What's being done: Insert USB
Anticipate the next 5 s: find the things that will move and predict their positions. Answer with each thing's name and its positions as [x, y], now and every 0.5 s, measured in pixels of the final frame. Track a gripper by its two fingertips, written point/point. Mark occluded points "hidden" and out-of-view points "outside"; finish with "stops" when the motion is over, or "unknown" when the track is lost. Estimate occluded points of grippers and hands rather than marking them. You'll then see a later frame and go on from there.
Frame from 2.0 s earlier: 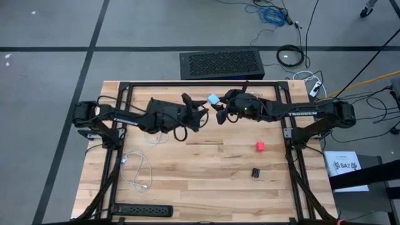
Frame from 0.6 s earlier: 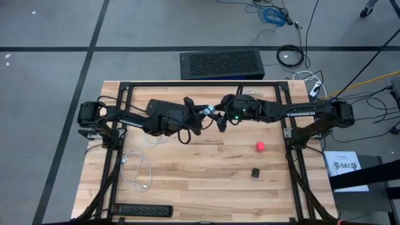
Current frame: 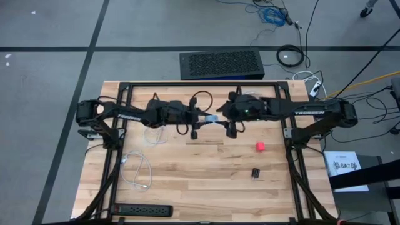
light blue USB charger: [212, 118] [211, 118] [211, 117] [212, 117] [211, 115] [209, 109] [201, 108] [188, 114] stops
robot's left gripper: [212, 116]/[212, 121] [211, 117]/[211, 122] [212, 116]/[212, 121] [212, 116]/[212, 121] [211, 114]/[211, 119] [201, 102]/[203, 111] [173, 107]/[174, 110] [158, 105]/[158, 105] [163, 108]/[163, 108] [170, 111]/[170, 111] [170, 112]/[170, 112]
robot's right gripper: [215, 122]/[216, 113] [210, 120]/[210, 116] [210, 119]/[211, 114] [212, 120]/[214, 112] [212, 118]/[212, 115] [212, 113]/[213, 110] [200, 111]/[200, 108] [189, 116]/[189, 114] [189, 112]/[189, 110] [192, 114]/[193, 111] [193, 118]/[194, 115]

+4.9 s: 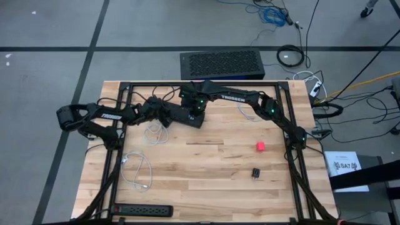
robot's right gripper: [194, 117]/[194, 114] [192, 118]/[193, 115] [191, 117]/[192, 115] [191, 118]/[192, 115] [190, 120]/[191, 118] [188, 122]/[190, 116] [187, 116]/[188, 109] [191, 118]/[191, 117] [190, 119]/[190, 119] [195, 106]/[195, 106] [207, 123]/[207, 123]

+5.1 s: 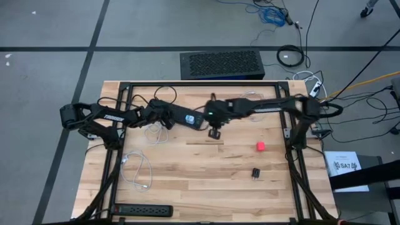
red USB charger: [260, 146] [260, 146] hidden hidden hidden hidden hidden hidden hidden [246, 139] [237, 140]
robot's left gripper: [172, 112]/[172, 112] [174, 113]/[174, 113] [179, 110]/[179, 110] [180, 110]/[180, 110] [180, 110]/[180, 110] [181, 112]/[181, 112] [181, 114]/[181, 114] [180, 114]/[181, 114] [181, 117]/[181, 117] [181, 118]/[182, 118] [184, 121]/[184, 121]
robot's right gripper: [210, 123]/[210, 123] [232, 136]/[232, 136] [253, 152]/[254, 151] [265, 155]/[268, 153] [245, 149]/[246, 149] [244, 136]/[247, 134] [252, 137]/[251, 129] [247, 145]/[247, 139] [248, 137]/[250, 131] [250, 140]/[248, 133] [236, 143]/[237, 138]

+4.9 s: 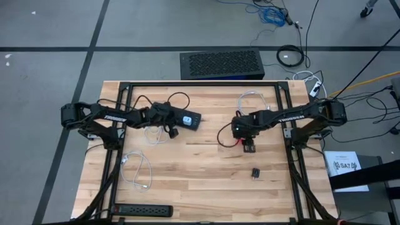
light blue USB charger: [187, 121] [187, 119] [188, 118] [188, 119] [187, 119] hidden hidden [188, 117] [193, 118] [198, 128] [203, 138]
red USB charger: [240, 139] [224, 141] [221, 142] [218, 141] [204, 139] [196, 138] [194, 139] [195, 141] hidden hidden [191, 128]
wide black power strip: [176, 117] [176, 116] [176, 116] [176, 116] [175, 116] [175, 116] [175, 116] [176, 116] [181, 117] [186, 125] [191, 133]
robot's left gripper: [183, 121]/[183, 121] [186, 119]/[187, 122] [193, 127]/[193, 131] [191, 134]/[190, 138] [191, 134]/[190, 138] [183, 132]/[183, 133] [170, 112]/[170, 112] [168, 112]/[168, 112] [178, 116]/[178, 116] [186, 128]/[186, 128] [187, 132]/[187, 132]
robot's right gripper: [241, 143]/[241, 137] [229, 141]/[228, 132] [225, 145]/[228, 136] [224, 142]/[225, 140] [214, 140]/[215, 138] [201, 138]/[200, 129] [197, 142]/[194, 134] [197, 145]/[195, 138] [198, 142]/[196, 138] [194, 131]/[191, 127] [191, 131]/[187, 128]

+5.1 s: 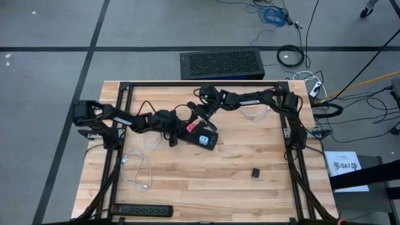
light blue USB charger: [204, 140] [199, 139] [192, 136] [188, 135] [186, 134] stops
red USB charger: [191, 128] [192, 125] [194, 123] [195, 125] [196, 129] [196, 130] [199, 131] [204, 128] [208, 126] [205, 121] [201, 116]
wide black power strip: [193, 134] [188, 133] [181, 132] [176, 130] [174, 130] stops
robot's left gripper: [187, 133]/[187, 133] [187, 131]/[188, 134] [192, 125]/[191, 131] [192, 123]/[190, 129] [195, 128]/[192, 134] [197, 129]/[194, 136] [203, 132]/[200, 140] [203, 131]/[203, 131] [202, 130]/[202, 130] [202, 126]/[202, 126] [191, 115]/[192, 116]
robot's right gripper: [190, 131]/[187, 127] [191, 128]/[188, 125] [195, 124]/[191, 121] [196, 129]/[192, 126] [197, 130]/[192, 127] [197, 131]/[192, 128] [199, 132]/[194, 129] [195, 126]/[193, 125] [196, 124]/[195, 122] [205, 124]/[205, 124] [204, 116]/[206, 111]

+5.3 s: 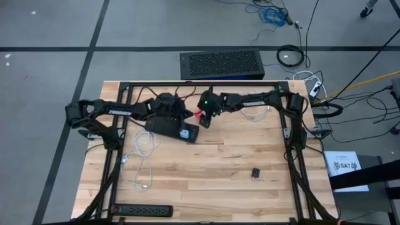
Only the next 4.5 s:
red USB charger: [199, 114] [196, 114] [193, 115] [189, 113] [189, 117] [190, 122] [197, 126] [212, 126] [225, 125] [229, 125]
robot's left gripper: [192, 113]/[193, 114] [191, 107]/[192, 108] [192, 112]/[192, 114] [185, 107]/[184, 109] [183, 113]/[181, 119] [188, 119]/[185, 129] [192, 123]/[187, 132] [193, 125]/[189, 133] [192, 128]/[192, 128] [190, 128]/[190, 128]
robot's right gripper: [200, 116]/[203, 110] [198, 118]/[202, 111] [196, 118]/[196, 117] [192, 116]/[192, 116] [191, 123]/[191, 123] [191, 129]/[191, 129] [191, 133]/[191, 132] [196, 133]/[196, 133] [214, 127]/[214, 124] [232, 126]/[234, 118]

